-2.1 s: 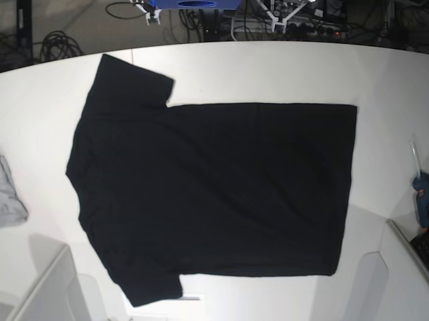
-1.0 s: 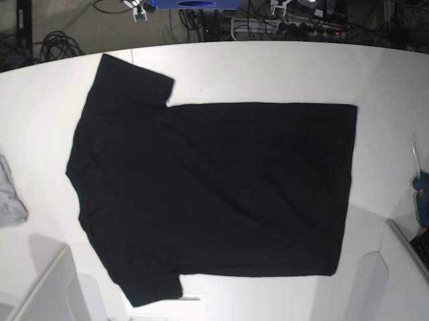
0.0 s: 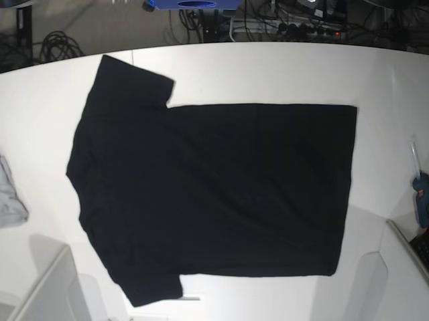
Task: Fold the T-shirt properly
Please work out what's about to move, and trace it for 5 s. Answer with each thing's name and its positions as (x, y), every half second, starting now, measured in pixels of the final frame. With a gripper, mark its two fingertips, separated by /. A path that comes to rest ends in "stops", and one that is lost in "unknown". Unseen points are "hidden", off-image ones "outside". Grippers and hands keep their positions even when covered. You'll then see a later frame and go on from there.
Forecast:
black T-shirt: (204, 185) (204, 185) (204, 185) (204, 185) (204, 185) (204, 185) (204, 185) (204, 185) (206, 181) (208, 175) (206, 156)
robot's left gripper: outside (335, 27)/(335, 27) (349, 73)/(349, 73) (366, 90)/(340, 95) (357, 96)/(333, 100) (355, 104)/(333, 112) (367, 109)/(349, 122) (360, 116)/(341, 128) (340, 119)/(339, 119) (341, 98)/(341, 98) (342, 78)/(342, 78)
robot's right gripper: outside (78, 23)/(78, 23) (79, 93)/(79, 93) (81, 108)/(67, 98) (102, 104)/(88, 96) (98, 96)/(98, 96) (99, 96)/(99, 96) (99, 96)/(99, 96) (98, 96)/(98, 96) (96, 85)/(96, 85) (90, 63)/(90, 63)

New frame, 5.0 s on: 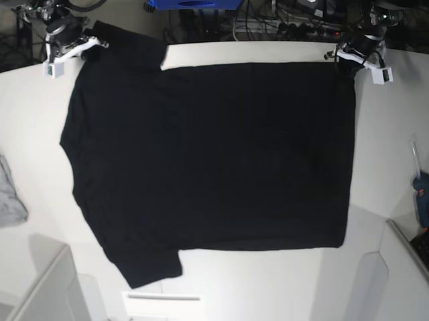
black T-shirt: (206, 156) (206, 151) (205, 156) (204, 168) (205, 177) (206, 180) stops
robot's left gripper: (342, 78)/(342, 78) (339, 76)/(339, 76) (339, 107)/(338, 108) (348, 130)/(347, 131) (348, 129)/(348, 129) (355, 136)/(354, 136) (354, 143)/(354, 143) (355, 149)/(355, 149) (351, 151)/(351, 151) (347, 154)/(347, 155) (380, 153)/(359, 168)
robot's right gripper: (90, 63)/(90, 63) (90, 71)/(89, 71) (82, 104)/(82, 103) (87, 132)/(87, 132) (88, 149)/(88, 149) (92, 158)/(92, 157) (91, 166)/(91, 166) (94, 169)/(94, 169) (97, 174)/(97, 174) (97, 174)/(96, 174) (85, 182)/(74, 174)

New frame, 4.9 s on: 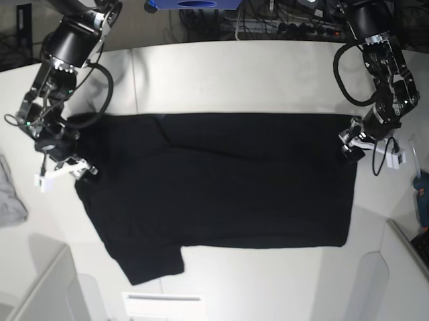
black T-shirt: (206, 183) (206, 183) (206, 183) (206, 183) (206, 183) (207, 183) (208, 175) (210, 154) (210, 136) (210, 131) (210, 131)
robot's left gripper: (362, 151)/(342, 163) (379, 111)/(358, 127) (373, 107)/(353, 123) (369, 111)/(351, 129) (358, 126)/(342, 143) (345, 130)/(344, 132) (352, 118)/(351, 120) (355, 96)/(353, 96) (355, 81)/(354, 82) (355, 72)/(354, 73) (368, 71)/(344, 84)
robot's right gripper: (93, 184)/(81, 174) (79, 137)/(70, 123) (79, 130)/(72, 110) (76, 138)/(70, 119) (75, 137)/(70, 121) (72, 131)/(69, 122) (68, 115)/(68, 114) (64, 92)/(64, 91) (66, 76)/(66, 75) (66, 73)/(65, 72) (64, 85)/(56, 71)

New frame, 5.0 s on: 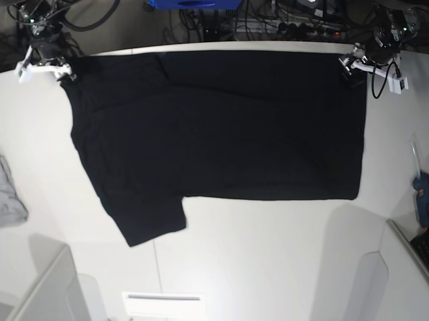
robot's left gripper: (368, 71)/(344, 84) (408, 74)/(384, 92) (379, 109)/(379, 109) (381, 115)/(381, 115) (382, 115)/(381, 115) (382, 114)/(382, 115) (382, 114)/(381, 114) (393, 122)/(380, 128) (410, 166)/(391, 182) (376, 189)/(354, 201) (360, 197)/(339, 206)
robot's right gripper: (64, 85)/(56, 71) (34, 94)/(28, 80) (73, 166)/(60, 156) (90, 213)/(77, 204) (107, 227)/(89, 217) (116, 221)/(96, 215) (124, 222)/(108, 218) (114, 220)/(114, 220) stops

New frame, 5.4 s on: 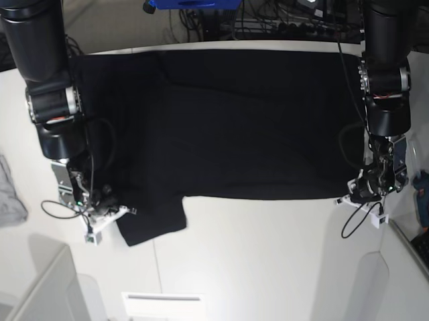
black T-shirt: (210, 131) (210, 131) (210, 129) (209, 124) (208, 110) (208, 106) (211, 100) (213, 96) (213, 93) stops
robot's left gripper: (349, 197)/(348, 198) (340, 200)/(339, 200) (349, 188)/(348, 188) (350, 174)/(349, 174) (364, 148)/(363, 148) (364, 135)/(363, 135) (366, 120)/(365, 120) (375, 121)/(374, 121) (379, 115)/(378, 115) (377, 101)/(376, 101) (379, 96)/(371, 95)
robot's right gripper: (114, 220)/(114, 220) (108, 227)/(108, 227) (99, 217)/(99, 217) (87, 196)/(86, 195) (82, 175)/(82, 175) (79, 158)/(79, 158) (74, 143)/(74, 143) (66, 125)/(66, 124) (65, 113)/(64, 113) (78, 97)/(78, 97) (78, 95)/(77, 95)

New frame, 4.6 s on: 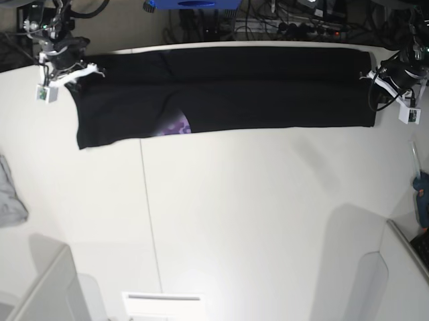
black T-shirt: (216, 92) (216, 92) (216, 92) (216, 92) (214, 115) (210, 126) (210, 126) (210, 126) (210, 126) (211, 126) (215, 124)
robot's left gripper: (377, 101)/(376, 101) (384, 96)/(367, 95) (374, 96)/(365, 95) (352, 83)/(352, 83) (345, 112)/(345, 112) (348, 125)/(348, 125) (377, 132)/(377, 132) (383, 113)/(354, 121) (360, 119)/(342, 124) (356, 119)/(354, 120) (347, 119)/(345, 118)
robot's right gripper: (79, 95)/(79, 95) (80, 96)/(75, 93) (78, 104)/(73, 103) (90, 104)/(89, 104) (79, 128)/(78, 127) (70, 135)/(70, 135) (75, 142)/(75, 142) (78, 136)/(77, 136) (78, 131)/(78, 131) stops

